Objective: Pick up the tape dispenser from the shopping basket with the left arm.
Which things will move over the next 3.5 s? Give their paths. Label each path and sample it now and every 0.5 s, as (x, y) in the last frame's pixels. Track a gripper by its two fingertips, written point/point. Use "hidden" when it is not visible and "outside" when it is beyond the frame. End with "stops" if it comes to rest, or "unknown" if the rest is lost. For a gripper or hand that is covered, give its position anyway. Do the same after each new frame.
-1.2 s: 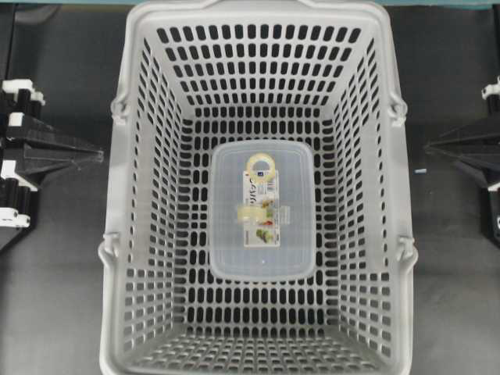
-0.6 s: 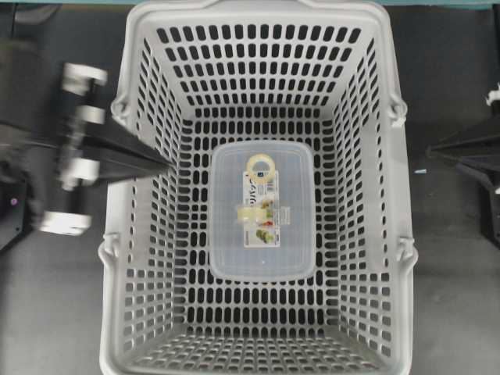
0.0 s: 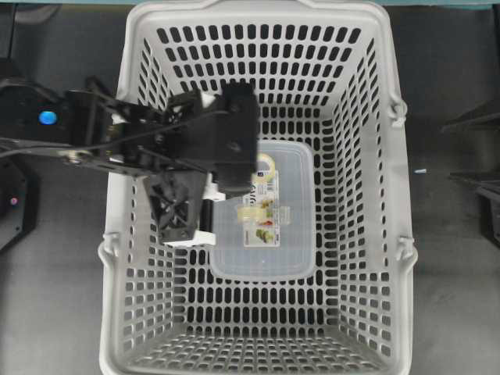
clear tape dispenser with yellowish tape: (263, 215) (263, 215) (263, 215) (267, 213) (279, 201) (286, 194) (288, 198) (284, 205)
left gripper: (234, 160)/(220, 219) (252, 177)/(240, 227) (256, 186)/(250, 229) (258, 198)/(256, 223) (266, 192)/(265, 208) (272, 186)/(271, 202) (274, 189)/(273, 206) (271, 197)/(270, 213)

